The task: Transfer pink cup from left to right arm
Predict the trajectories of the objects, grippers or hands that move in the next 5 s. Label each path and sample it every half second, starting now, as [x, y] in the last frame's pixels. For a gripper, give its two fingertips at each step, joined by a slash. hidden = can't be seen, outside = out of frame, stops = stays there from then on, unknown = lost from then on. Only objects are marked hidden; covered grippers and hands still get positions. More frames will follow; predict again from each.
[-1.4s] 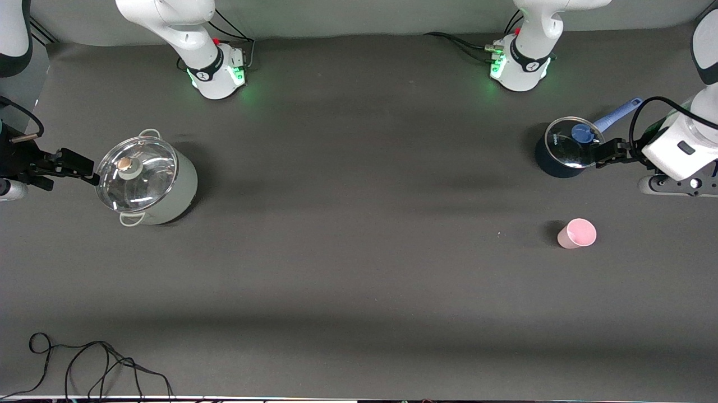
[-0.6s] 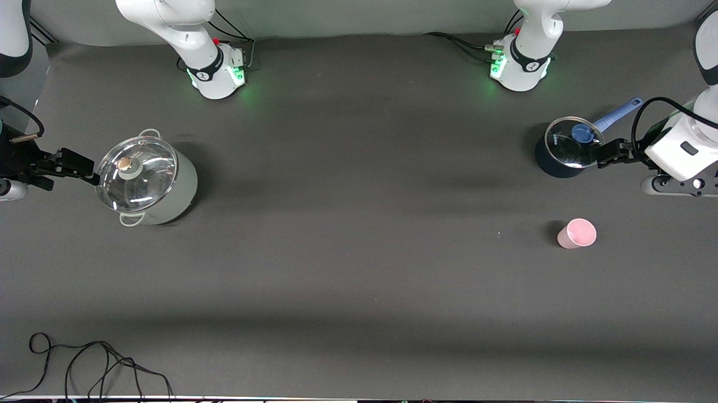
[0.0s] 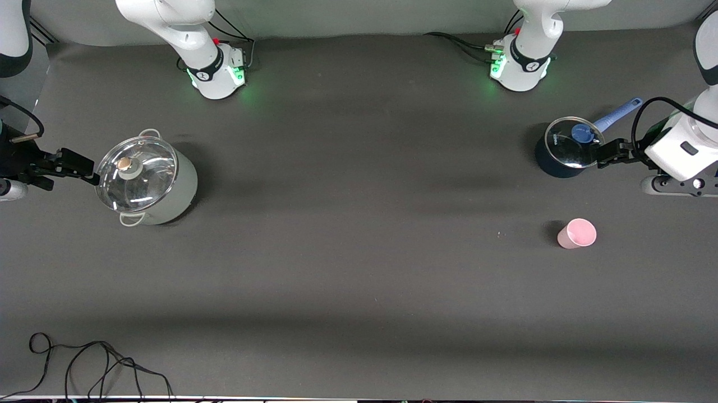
robot's left gripper: [600, 164]/[647, 165] [619, 162]/[666, 171] [658, 167]/[701, 191] [676, 180]/[705, 212] [669, 194]/[686, 228] [639, 208]/[648, 241] [620, 213]/[628, 245] [595, 217]/[603, 247] [582, 221]/[590, 250] [576, 220]/[584, 250] [566, 223]/[575, 252]

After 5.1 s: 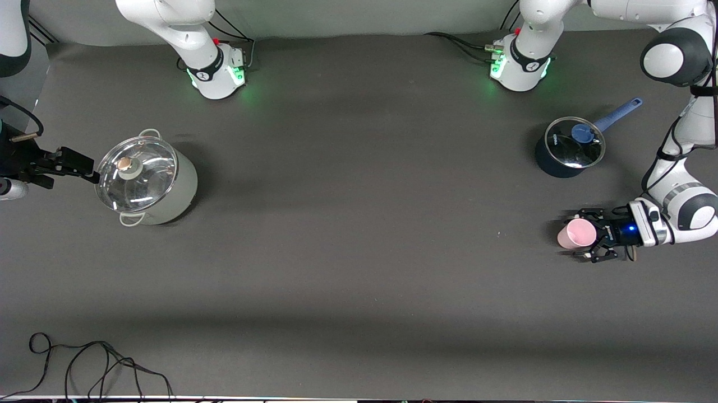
pink cup: [577, 234] [570, 240] [563, 245] [524, 270] [472, 301] [420, 313] [356, 297] [325, 272] [304, 256] [302, 254] [299, 253]
robot's left gripper: [566, 223]/[574, 253] [561, 228]/[567, 250] [550, 236]/[556, 258] [513, 262]/[520, 286] [454, 294]/[465, 319] [398, 309]/[413, 335] [337, 294]/[356, 320] [299, 267]/[319, 292] [282, 253]/[304, 276] stops
robot's right gripper: [54, 184]/[96, 180] [54, 184]/[96, 180] [54, 184]/[96, 180] [54, 184]/[96, 180] [51, 183]/[93, 181] [52, 165]/[85, 182] [64, 158]/[85, 187] [76, 155]/[99, 183] [121, 152]/[144, 180] [179, 172]/[202, 204] [226, 179]/[253, 209]

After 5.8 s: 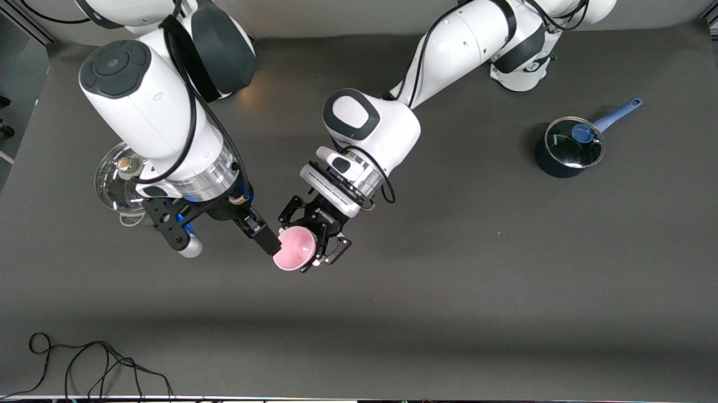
pink cup: [295, 249] [295, 248] [294, 247] [294, 246] [294, 246] [294, 246] [293, 245] [292, 244] [267, 253] [202, 279] [158, 285]
robot's left gripper: [276, 251]/[299, 273] [274, 249]/[297, 271] [274, 249]/[298, 271] [274, 249]/[298, 271] [274, 249]/[298, 271] [274, 249]/[298, 271] [271, 245]/[294, 267] [271, 244]/[298, 269] [271, 241]/[304, 271] [290, 263]/[323, 295] [343, 282]/[370, 326]
robot's right gripper: [248, 222]/[275, 251] [256, 228]/[283, 256] [263, 221]/[291, 248] [261, 222]/[288, 249] [262, 223]/[285, 246] [270, 228]/[283, 241] [276, 234]/[278, 235] [277, 232]/[278, 234] [269, 237]/[270, 238] [200, 267]/[201, 268] [99, 281]/[100, 283]

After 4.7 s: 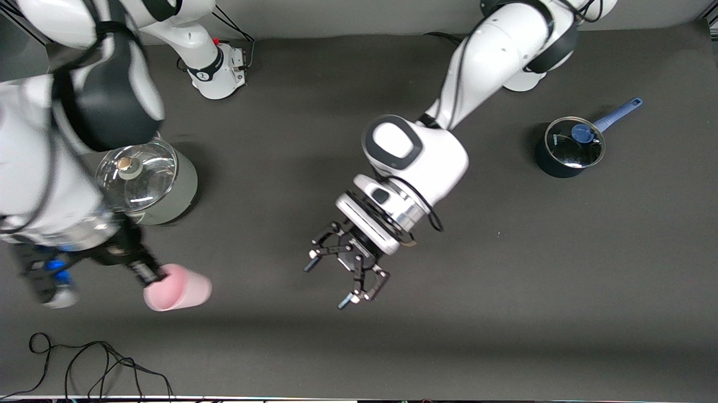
pink cup: [177, 289] [147, 283] [116, 277] [98, 273] [127, 276] [156, 279] [168, 280] stops
robot's left gripper: [304, 273]/[336, 308] [393, 279]/[416, 329] [534, 226]/[542, 277] [617, 187]/[623, 235] [675, 163]/[702, 208] [681, 163]/outside [667, 172]/outside [655, 177]/[708, 182] [647, 178]/[697, 181] [637, 177]/[686, 181] [636, 176]/[685, 180]
robot's right gripper: [164, 275]/[165, 277] [65, 283]/[66, 284] [56, 267]/[58, 268] [81, 265]/[82, 265] [119, 269]/[120, 269] [149, 279]/[150, 280] [152, 281]/[153, 281] [153, 281]/[155, 282] [145, 280]/[162, 282] [137, 274]/[167, 275] [127, 273]/[159, 272]

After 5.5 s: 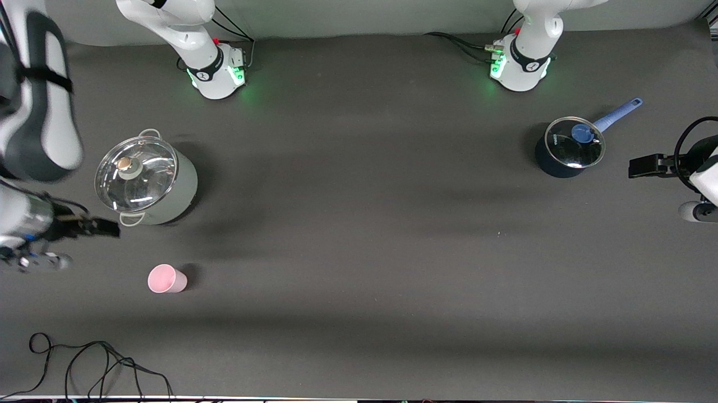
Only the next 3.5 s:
robot's left gripper: [632, 173]/[684, 175] [628, 170]/[680, 171] [624, 165]/[675, 166] [622, 166]/[672, 168] [619, 180]/[669, 182] [617, 182]/[666, 184] [615, 179]/[664, 182] [610, 180]/[658, 183]
robot's right gripper: [78, 234]/[117, 233] [45, 177]/[90, 174] [41, 159]/[85, 157] [55, 176]/[97, 175] [52, 193]/[94, 192] [50, 193]/[93, 191] [50, 192]/[93, 190] [55, 184]/[96, 182]

